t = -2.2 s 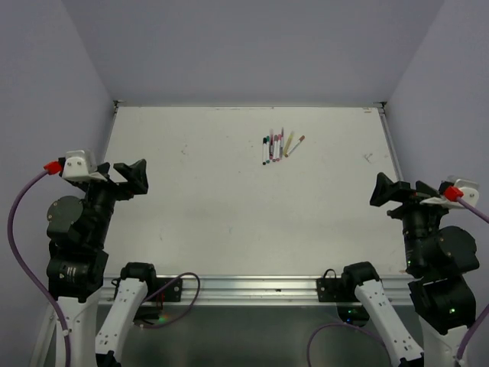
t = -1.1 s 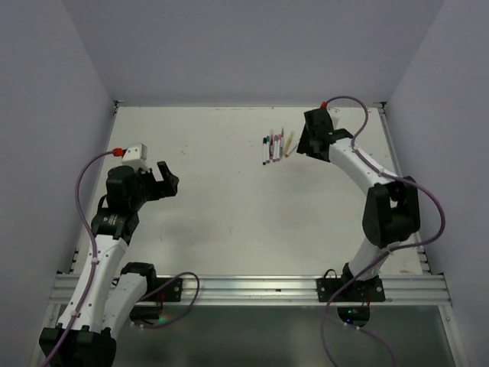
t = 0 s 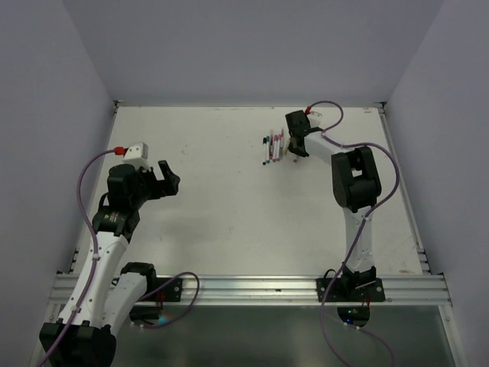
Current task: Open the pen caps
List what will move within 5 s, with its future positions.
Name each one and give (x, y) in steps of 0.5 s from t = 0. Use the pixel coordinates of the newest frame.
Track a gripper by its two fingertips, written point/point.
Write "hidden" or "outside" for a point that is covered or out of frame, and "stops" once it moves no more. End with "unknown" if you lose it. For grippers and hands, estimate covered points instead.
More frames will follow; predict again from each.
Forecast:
white marker with brown end: (298, 149) (288, 178) (265, 202) (261, 207) (260, 206) (260, 206) (259, 204) (259, 199) (258, 195) (257, 202) (261, 221)
brown marker cap: hidden hidden (263, 186) (258, 191) (258, 191) (258, 191) (257, 189) (254, 184) (251, 177) (234, 154) (206, 132)
robot's left gripper: (153, 181)/(178, 178) (171, 182)/(193, 181) (216, 184)/(230, 184) (246, 192)/(259, 192) (258, 187)/(263, 187) (262, 188)/(262, 188) (261, 185)/(261, 185) (252, 173)/(252, 173) (250, 170)/(250, 170) (224, 136)/(225, 135) (197, 112)/(197, 112)
robot's right gripper: (299, 152)/(301, 153) (285, 181)/(286, 181) (264, 207)/(265, 207) (261, 209)/(261, 209) (260, 209)/(260, 209) (256, 210)/(263, 208) (255, 208)/(257, 207) (252, 201)/(254, 200) (254, 198)/(256, 197) (255, 213)/(257, 211) (261, 226)/(263, 225)

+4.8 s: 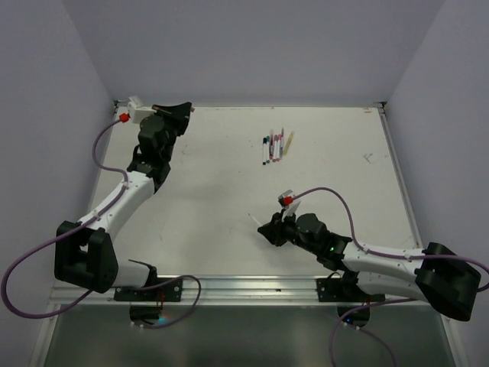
white marker with brown end: (261, 226) (262, 215) hidden hidden (255, 214) stops
brown marker cap: (192, 109) (222, 159) (237, 199) (245, 205) (248, 207) stops
robot's left gripper: (188, 104)/(188, 104) (218, 142)/(218, 142) (240, 201)/(240, 201) (244, 204)/(247, 203) (239, 202)/(250, 200) (213, 181)/(238, 178) (174, 163)/(201, 159) (176, 168)/(203, 165) (178, 173)/(205, 170) (178, 177)/(204, 173) (180, 178)/(206, 175)
robot's right gripper: (259, 228)/(261, 227) (261, 215)/(263, 214) (258, 211)/(260, 210) (248, 213)/(257, 212) (257, 197)/(277, 196) (290, 151)/(304, 154) (284, 138)/(294, 141) (287, 142)/(294, 144) (288, 144)/(296, 146) (292, 141)/(297, 142) (290, 144)/(295, 145)

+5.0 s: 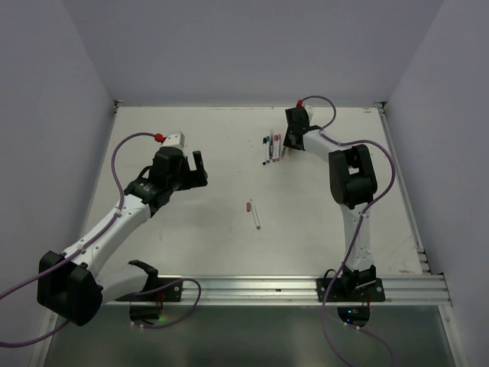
yellow highlighter: (291, 144) (293, 169) (268, 191) (257, 199) (250, 204) (248, 205) (245, 202) (244, 188) (250, 219) (247, 215) (246, 215)
translucent yellow cap: hidden hidden (265, 180) (253, 187) (246, 192) (245, 193) (241, 189) (238, 173) (202, 134) (217, 189) (228, 214)
robot's left gripper: (180, 178)/(206, 175) (194, 180)/(217, 176) (224, 183)/(243, 181) (236, 185)/(250, 183) (244, 188)/(250, 187) (248, 187)/(248, 187) (245, 187)/(245, 187) (238, 166)/(239, 166) (198, 125)/(199, 125) (217, 188)/(218, 188) (229, 213)/(229, 213)
robot's right gripper: (290, 144)/(295, 145) (297, 162)/(299, 162) (267, 195)/(268, 194) (251, 204)/(253, 204) (248, 203)/(249, 203) (245, 206)/(249, 204) (243, 206)/(244, 206) (241, 190)/(242, 190) (248, 222)/(249, 221) (245, 215)/(246, 215) (244, 213)/(245, 213)

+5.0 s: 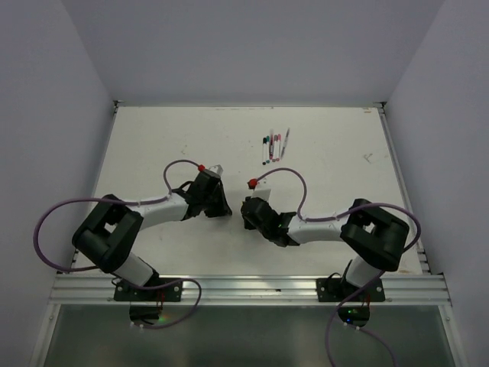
slim purple pen: (285, 143) (285, 143) (285, 143) (285, 143) (285, 143) (285, 143) (290, 157) (296, 172) (272, 187) (255, 194) (252, 195)
clear pen cap: (288, 131) (288, 131) (288, 131) (288, 131) (288, 131) hidden hidden hidden (252, 174) hidden hidden
robot's left gripper: (230, 213)/(230, 212) (233, 210)/(236, 209) (233, 210)/(238, 209) (236, 211)/(241, 210) (232, 213)/(237, 210) (211, 194)/(233, 190) (199, 184)/(224, 182) (202, 188)/(226, 187) (223, 184)/(243, 183) (242, 179)/(255, 177) (248, 174)/(253, 173)
robot's right gripper: (245, 214)/(246, 213) (241, 215)/(247, 214) (242, 201)/(251, 200) (263, 183)/(279, 184) (282, 167)/(295, 170) (284, 137)/(293, 139) (285, 142)/(290, 143) (297, 166)/(298, 166) (266, 184)/(267, 184) (254, 194)/(255, 194) (251, 194)/(251, 194)

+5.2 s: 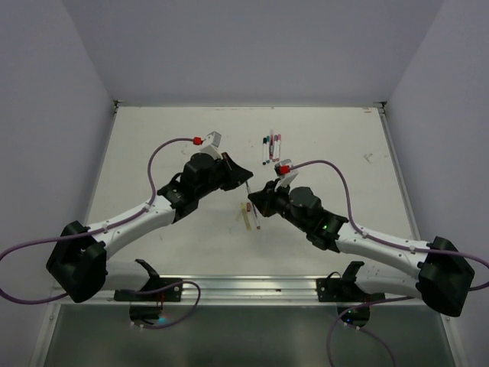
slim purple pen: (251, 195) (251, 195) (252, 200) (255, 208) (246, 208) hidden hidden hidden (236, 222) stops
robot's left gripper: (251, 173)/(251, 173) (251, 176)/(252, 176) (249, 172)/(249, 172) (215, 133)/(215, 133) (214, 162)/(214, 162) (208, 207)/(208, 207) (224, 216)/(225, 216) (229, 214)/(232, 213) (229, 214)/(235, 213) (227, 213)/(233, 211) (208, 178)/(230, 174)
robot's right gripper: (250, 195)/(250, 195) (245, 200)/(248, 199) (246, 200)/(247, 199) (254, 217)/(255, 217) (242, 212)/(244, 211) (227, 220)/(229, 219) (234, 221)/(237, 220) (233, 217)/(240, 216) (241, 200)/(255, 199) (270, 180)/(286, 181) (282, 152)/(289, 153)

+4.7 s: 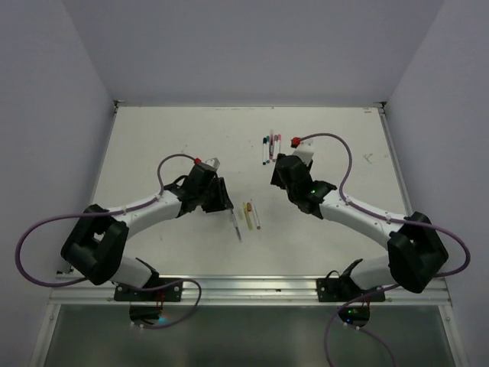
white marker with pink cap: (279, 148) (279, 148) (279, 148) (281, 147) (291, 166) (270, 184) (251, 194) (245, 198) (243, 200) (242, 199) (241, 193)
robot's left gripper: (225, 208)/(233, 206) (194, 172)/(218, 167) (179, 172)/(205, 168) (181, 177)/(206, 174) (189, 183)/(213, 180) (209, 186)/(230, 183) (232, 181)/(247, 178) (241, 178)/(243, 178) (242, 181)/(243, 180) (240, 179)/(241, 179) (236, 170)/(237, 169)
robot's right gripper: (277, 172)/(292, 174) (281, 147)/(287, 148) (277, 149)/(283, 149) (280, 151)/(285, 152) (288, 162)/(290, 162) (270, 188)/(271, 188) (250, 203)/(251, 202) (246, 203)/(247, 202) (238, 205)/(247, 200) (237, 201)/(239, 200) (237, 195)/(239, 194)

